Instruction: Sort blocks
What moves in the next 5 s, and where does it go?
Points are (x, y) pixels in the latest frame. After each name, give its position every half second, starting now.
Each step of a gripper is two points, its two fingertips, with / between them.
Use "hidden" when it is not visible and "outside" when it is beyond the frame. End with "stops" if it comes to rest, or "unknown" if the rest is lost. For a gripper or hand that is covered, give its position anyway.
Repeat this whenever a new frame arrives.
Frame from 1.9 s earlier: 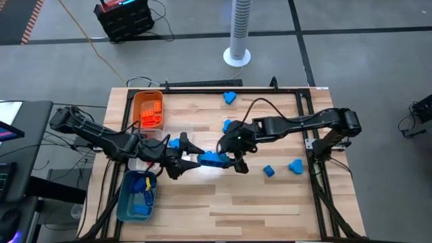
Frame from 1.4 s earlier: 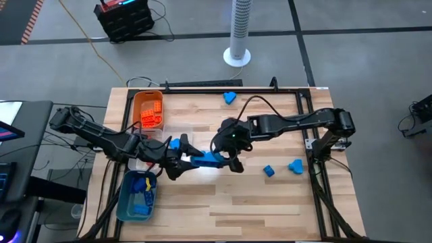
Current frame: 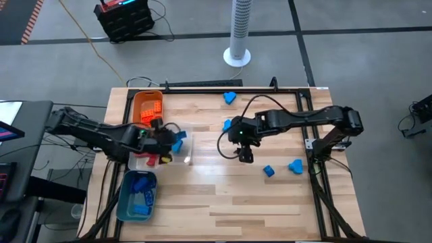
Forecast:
light blue three-lobed block: (228, 126) (228, 126) (228, 126) (228, 126) (228, 126) (228, 128) (228, 131) (228, 133) (224, 138) (217, 143) (217, 143)
robot's left gripper: (174, 135)/(176, 141) (175, 130)/(177, 138) (179, 131)/(182, 142) (187, 131)/(191, 143) (185, 132)/(189, 143) (182, 131)/(186, 143) stops
robot's right gripper: (234, 153)/(234, 140) (237, 156)/(237, 143) (229, 134)/(233, 122) (222, 124)/(228, 114) (221, 131)/(228, 121) (221, 132)/(228, 123) (221, 139)/(227, 129) (226, 137)/(233, 128) (225, 145)/(229, 135) (219, 157)/(221, 146) (219, 149)/(220, 137)

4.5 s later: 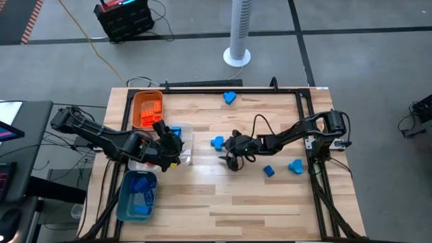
light blue three-lobed block: (217, 143) (217, 143) (217, 143) (217, 143) (223, 143) (226, 142) (227, 143) hidden hidden hidden hidden
robot's left gripper: (180, 131)/(185, 142) (180, 132)/(185, 144) (180, 132)/(185, 144) (179, 133)/(183, 144) (179, 133)/(183, 144) (179, 133)/(183, 144) (178, 134)/(182, 145) (178, 134)/(182, 145) (181, 134)/(185, 145) (177, 130)/(181, 141) (164, 128)/(170, 139)
robot's right gripper: (219, 157)/(221, 146) (219, 149)/(220, 137) (213, 143)/(214, 131) (212, 147)/(212, 135) (218, 148)/(219, 137) (221, 148)/(221, 137) (222, 146)/(222, 139) (222, 145)/(222, 140) (210, 143)/(210, 138) (190, 144)/(190, 138) (172, 144)/(172, 139)

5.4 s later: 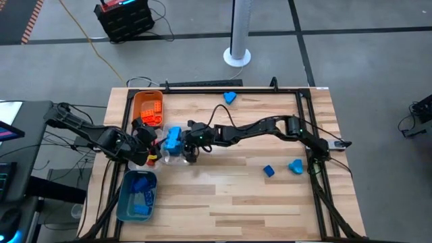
light blue triangular block: (229, 97) hidden hidden (230, 98) (231, 99) (237, 102) (246, 111) (254, 121) stops
robot's right gripper: (176, 146)/(176, 141) (188, 129)/(190, 117) (220, 100)/(225, 91) (234, 101)/(236, 91) (230, 102)/(233, 93) (224, 97)/(229, 89) (234, 119)/(238, 111) (238, 127)/(242, 118) (249, 116)/(254, 107) (255, 122)/(260, 114) (255, 124)/(260, 116)

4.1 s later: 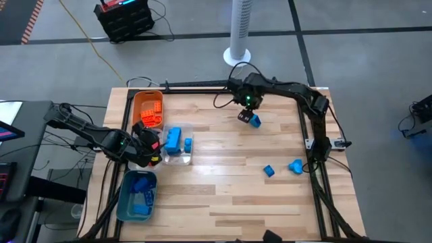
light blue triangular block: (254, 121) (255, 121) (255, 121) (242, 126) (220, 133) (197, 140) (185, 146) (176, 153) (174, 158) stops
robot's right gripper: (250, 117)/(255, 108) (255, 123)/(260, 114) (256, 126)/(260, 117) (253, 125)/(257, 118) (239, 121)/(241, 117) (198, 144)/(198, 138) (180, 148)/(181, 141) (177, 156)/(177, 147) (215, 160)/(216, 149) (255, 166)/(262, 157) (264, 170)/(273, 163)

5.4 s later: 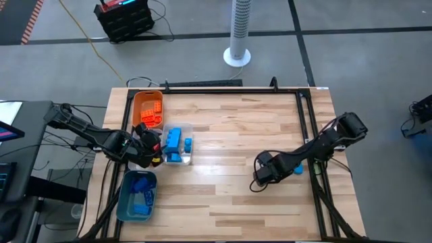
small dark blue block: hidden hidden (223, 155) (216, 148) (209, 143) (210, 146) (210, 149) (211, 155) (211, 155) (211, 154) (206, 155)
robot's left gripper: (163, 135)/(168, 145) (162, 136)/(167, 146) (164, 135)/(169, 145) (193, 142)/(195, 154) (206, 135)/(209, 144) (210, 138)/(211, 149) (216, 147)/(215, 157) (217, 151)/(216, 159) (217, 150)/(216, 157) (217, 149)/(216, 154) (215, 149)/(215, 152)
robot's right gripper: (264, 172)/(272, 165) (258, 171)/(260, 168) (223, 159)/(225, 155) (209, 144)/(210, 139) (209, 146)/(210, 142) (209, 148)/(210, 143) (210, 152)/(210, 147) (211, 157)/(211, 153) (211, 157)/(211, 153) (212, 161)/(212, 153) (214, 163)/(213, 154)

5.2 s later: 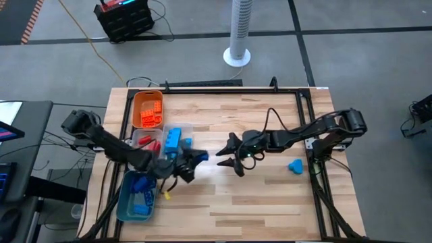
small dark blue block: (203, 157) hidden hidden hidden (138, 198) stops
light blue three-lobed block: (296, 166) (296, 166) (296, 166) (296, 166) (296, 166) (296, 166) (297, 166) (281, 165) (254, 162) (228, 157) (206, 145)
robot's left gripper: (209, 152)/(209, 155) (167, 190)/(166, 194) (138, 187)/(141, 194) (154, 182)/(155, 190) (164, 168)/(165, 177) (165, 167)/(166, 176) (165, 166)/(166, 175) (164, 168)/(165, 177) (164, 168)/(165, 177) (170, 158)/(172, 167) (178, 136)/(183, 144)
robot's right gripper: (217, 164)/(216, 156) (224, 162)/(225, 154) (229, 163)/(229, 155) (272, 162)/(275, 153) (293, 167)/(299, 158) (290, 171)/(295, 161) (292, 172)/(294, 161) (298, 169)/(299, 163) (281, 169)/(281, 165) (221, 161)/(221, 157) (200, 138)/(201, 135)

